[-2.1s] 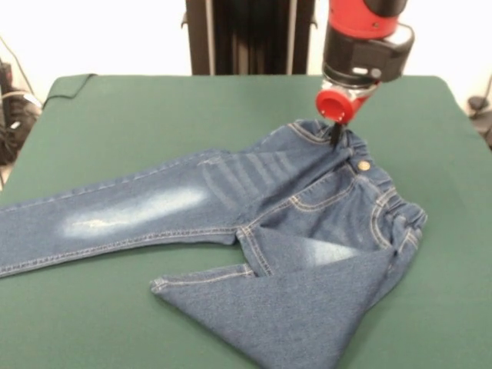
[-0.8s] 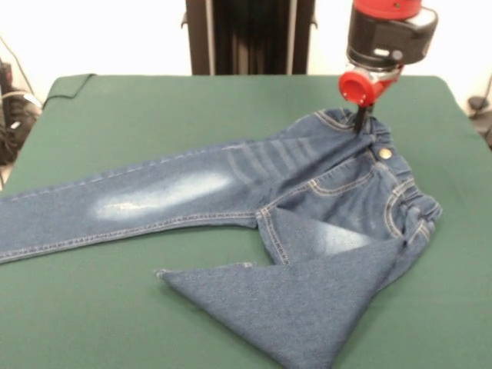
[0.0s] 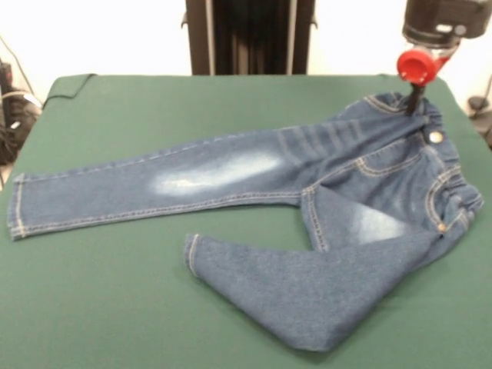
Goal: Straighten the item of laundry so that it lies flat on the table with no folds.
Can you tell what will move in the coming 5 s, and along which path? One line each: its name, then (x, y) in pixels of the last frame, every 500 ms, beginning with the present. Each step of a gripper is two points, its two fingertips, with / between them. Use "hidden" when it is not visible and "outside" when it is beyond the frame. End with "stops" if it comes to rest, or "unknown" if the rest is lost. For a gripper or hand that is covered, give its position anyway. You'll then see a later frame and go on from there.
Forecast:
blue denim jeans: (288, 204) (303, 197) (302, 199) stops
red robot gripper: (409, 115)/(414, 111) (428, 106)/(433, 102) (415, 104)/(426, 93) (371, 101)/(387, 85) (277, 98)/(298, 82) (192, 107)/(218, 95) (142, 137)/(171, 125) (137, 173)/(165, 160) (140, 204)/(168, 189) (141, 238)/(170, 220) (187, 270)/(211, 248)

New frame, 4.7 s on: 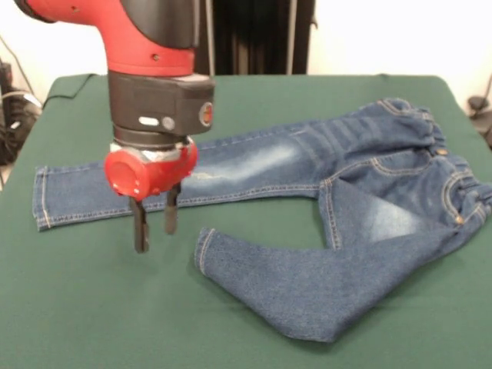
red robot gripper: (141, 252)/(171, 234) (218, 282)/(237, 258) (239, 284)/(257, 258) (239, 270)/(258, 244) (239, 244)/(259, 218) (242, 234)/(262, 208) (257, 241)/(275, 214) (278, 258)/(294, 230) (298, 281)/(313, 252) (329, 274)/(340, 245) (359, 261)/(368, 232)

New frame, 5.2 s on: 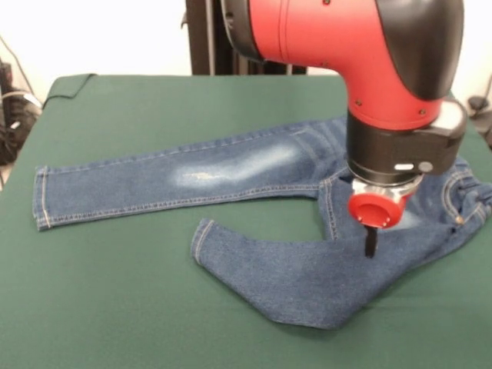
blue denim jeans: (301, 198) (301, 197) (301, 196) (302, 194) (289, 192) (266, 193) (249, 194) (244, 194) (245, 196) stops
red robot gripper: (370, 258)/(378, 229) (369, 266)/(378, 237) (364, 266)/(372, 240) (366, 256)/(368, 250) (310, 244)/(314, 239) (222, 224)/(227, 219) (165, 205)/(171, 201) (152, 205)/(158, 201) (152, 215)/(158, 210) (154, 235)/(164, 225) (154, 270)/(173, 243)

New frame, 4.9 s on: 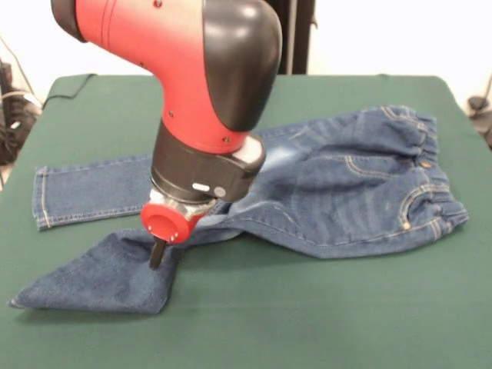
red robot gripper: (154, 268)/(172, 242) (157, 274)/(175, 248) outside outside outside outside (1, 180)/(14, 166) (19, 200)/(53, 187) (55, 238)/(84, 224) (91, 248)/(117, 229) (113, 229)/(137, 210)

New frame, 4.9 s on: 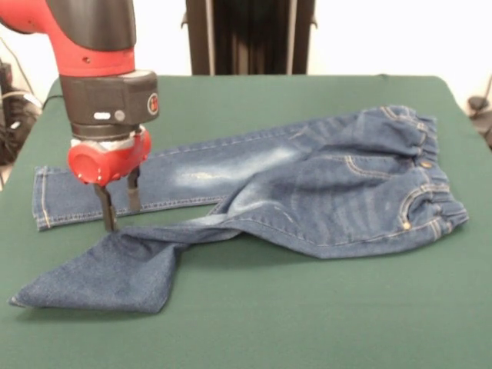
red robot gripper: (111, 231)/(135, 212) (120, 220)/(142, 202) (150, 223)/(167, 203) (151, 221)/(166, 202) (145, 221)/(159, 202) (129, 220)/(147, 202) (78, 178)/(104, 162) (24, 152)/(56, 136) (2, 173)/(24, 152) (30, 213)/(63, 188) (75, 238)/(103, 210)

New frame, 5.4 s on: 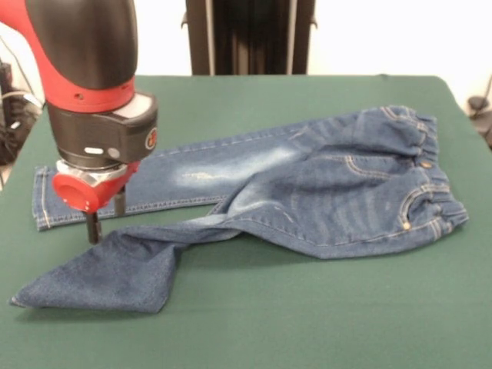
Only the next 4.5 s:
blue denim jeans: (246, 198) (246, 198) (246, 198) (246, 198) (246, 198) (246, 198) (246, 198) (243, 200) (233, 193) (241, 181)
red robot gripper: (95, 243)/(120, 215) (102, 243)/(127, 214) (94, 240)/(120, 212) (95, 247)/(121, 220) (104, 257)/(125, 234) (107, 252)/(113, 247) (105, 254)/(111, 249) (86, 259)/(93, 253) (76, 199)/(82, 193) (86, 147)/(92, 141)

